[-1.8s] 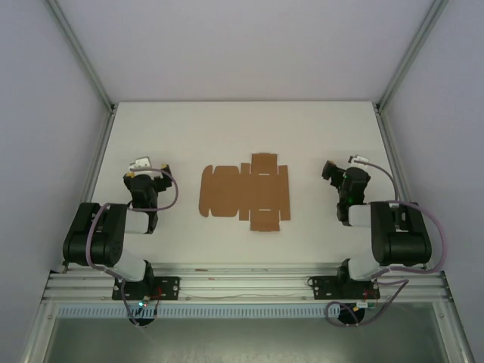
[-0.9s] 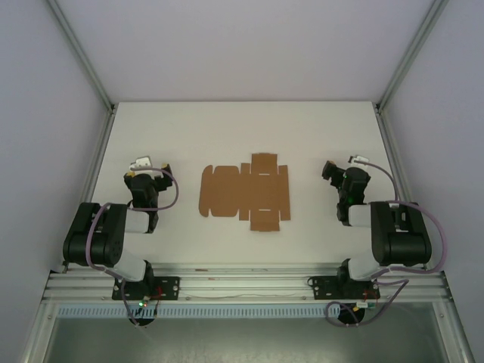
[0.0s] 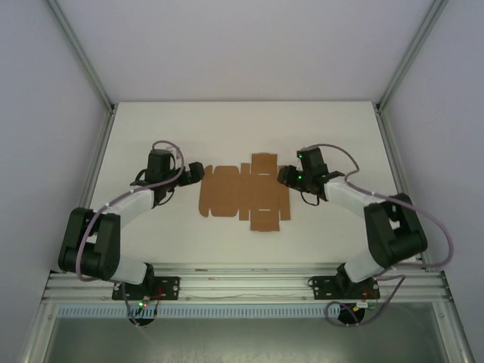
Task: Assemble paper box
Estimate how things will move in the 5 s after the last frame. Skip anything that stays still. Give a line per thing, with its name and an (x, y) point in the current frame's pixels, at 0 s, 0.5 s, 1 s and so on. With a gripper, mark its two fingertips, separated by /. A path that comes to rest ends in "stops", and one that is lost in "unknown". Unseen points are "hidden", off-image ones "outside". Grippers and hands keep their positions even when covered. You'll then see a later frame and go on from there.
brown cardboard box: (247, 191) (247, 191) (247, 190) (249, 183) (250, 183) (251, 185) (245, 150) (262, 136) (262, 132) (259, 155) (260, 178)
robot's left gripper: (180, 172)/(202, 168) (196, 183)/(216, 178) (205, 184)/(225, 179) (226, 177)/(239, 171) (219, 169)/(230, 166) (218, 173)/(219, 173) (224, 141)/(224, 141) (227, 133)/(227, 133) (224, 131)/(225, 131) (198, 139)/(217, 142) (177, 162)/(202, 160)
robot's right gripper: (276, 176)/(284, 177) (277, 183)/(281, 184) (278, 183)/(281, 184) (277, 182)/(281, 182) (277, 181)/(281, 181) (278, 182)/(284, 182) (296, 149)/(316, 150) (294, 152)/(306, 147) (295, 149)/(299, 145) (296, 156)/(296, 156) (287, 171)/(288, 171)

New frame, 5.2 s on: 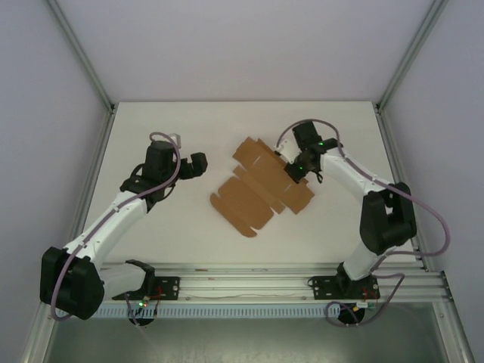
brown cardboard box: (262, 188) (253, 196) (252, 192) (250, 191) (246, 185) (246, 178) (244, 177) (245, 180) (246, 179) (247, 182) (245, 177)
robot's left gripper: (177, 160)/(203, 158) (193, 143)/(216, 140) (206, 145)/(228, 147) (216, 148)/(237, 151) (216, 147)/(237, 147) (177, 165)/(200, 161) (192, 168)/(212, 166) (212, 167)/(224, 167) (223, 166)/(228, 166) (227, 170)/(227, 170) (213, 171)/(223, 171)
robot's right gripper: (286, 169)/(286, 168) (266, 161)/(265, 161) (264, 157)/(264, 157) (264, 156)/(264, 156) (263, 159)/(263, 159) (269, 152)/(269, 152) (267, 154)/(267, 154) stops

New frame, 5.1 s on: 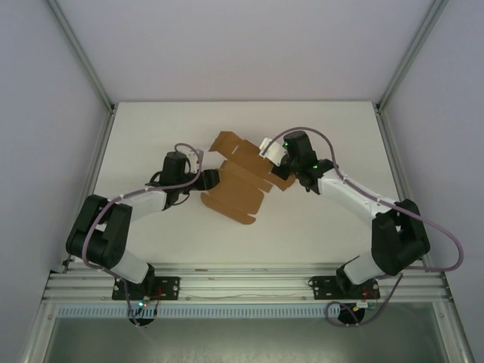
brown cardboard box: (244, 176) (240, 177) (249, 180) (250, 180) (249, 178) (252, 179) (253, 179) (253, 183) (253, 186) stops
robot's left gripper: (210, 175)/(221, 175) (221, 180)/(221, 180) (222, 184)/(222, 184) (194, 172)/(215, 168) (186, 147)/(205, 142) (210, 161)/(221, 161) (219, 161)/(230, 165) (226, 163)/(237, 169) (227, 166)/(235, 170) (232, 168)/(233, 168) (232, 166)/(233, 166)
robot's right gripper: (268, 156)/(268, 155) (262, 154)/(262, 154) (259, 153)/(259, 153) (257, 150)/(257, 150) (255, 150)/(255, 150) (256, 150)/(256, 150) (257, 150)/(257, 150) (257, 158)/(256, 158) (256, 162)/(256, 162) (258, 164)/(258, 164) (255, 171)/(262, 145)

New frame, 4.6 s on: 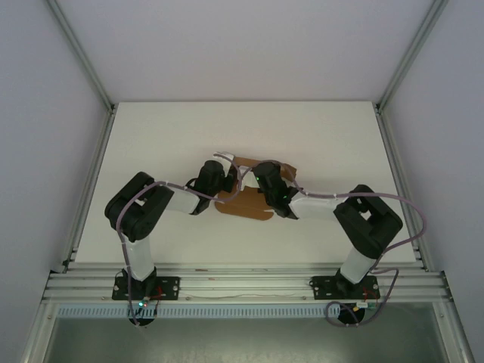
brown cardboard box: (253, 188) (251, 191) (249, 194) (248, 193) (248, 191) (251, 187) (244, 183) (242, 182) (244, 177) (247, 173) (247, 173)
robot's left gripper: (232, 167)/(233, 168) (232, 167)/(233, 168) (236, 172)/(237, 172) (236, 171)/(237, 172) (241, 164)/(242, 164) (237, 163)/(238, 164) (227, 159)/(228, 160) (225, 161)/(226, 161) (223, 160)/(224, 160) (226, 160)/(227, 160) (224, 153)/(225, 153)
robot's right gripper: (258, 164)/(258, 164) (259, 162)/(270, 136) (247, 157)/(255, 143) (242, 169)/(247, 160) (242, 168)/(247, 159) (250, 157)/(263, 147) (276, 150)/(295, 141) (268, 158)/(286, 150) (259, 157)/(279, 154) (258, 151)/(275, 150) (282, 165)/(303, 167)

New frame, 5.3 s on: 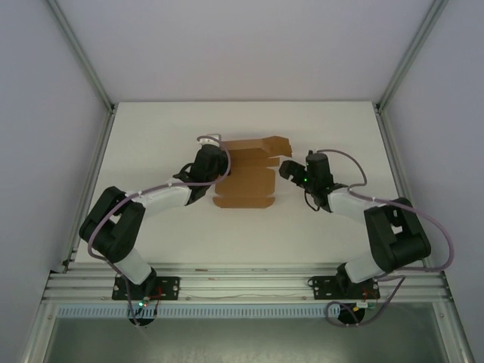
brown cardboard box: (247, 172) (246, 172) (244, 173) (240, 176) (239, 179) (241, 178) (247, 175) (252, 171) (250, 172) (248, 174) (233, 188)
robot's right gripper: (279, 168)/(300, 170) (260, 161)/(277, 160) (272, 160)/(294, 158) (289, 145)/(303, 142) (266, 170)/(271, 162) (255, 166)/(262, 156) (257, 149)/(259, 148) (266, 146)/(267, 146) (262, 149)/(268, 147) (254, 152)/(276, 142) (285, 144)/(313, 141)

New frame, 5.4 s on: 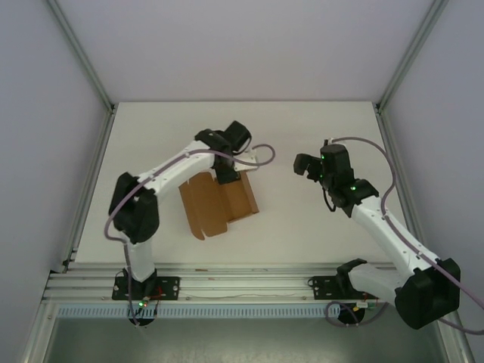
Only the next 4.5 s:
brown cardboard box: (218, 202) (225, 196) (234, 197) (233, 198) (232, 188) (231, 177) (237, 175) stops
robot's left gripper: (231, 174)/(232, 175) (240, 187)/(240, 187) (246, 175)/(245, 187) (226, 118)/(242, 144) (168, 159)/(195, 157) (165, 158)/(191, 153) (176, 155)/(201, 153) (197, 140)/(216, 156) (213, 144)/(219, 161) (219, 157)/(219, 158)
robot's right gripper: (296, 161)/(324, 160) (298, 167)/(325, 167) (299, 169)/(326, 169) (288, 167)/(312, 161) (237, 189)/(242, 173) (249, 184)/(250, 183) (252, 193)/(257, 192) (249, 165)/(271, 152) (255, 164)/(262, 151) (259, 163)/(261, 161)

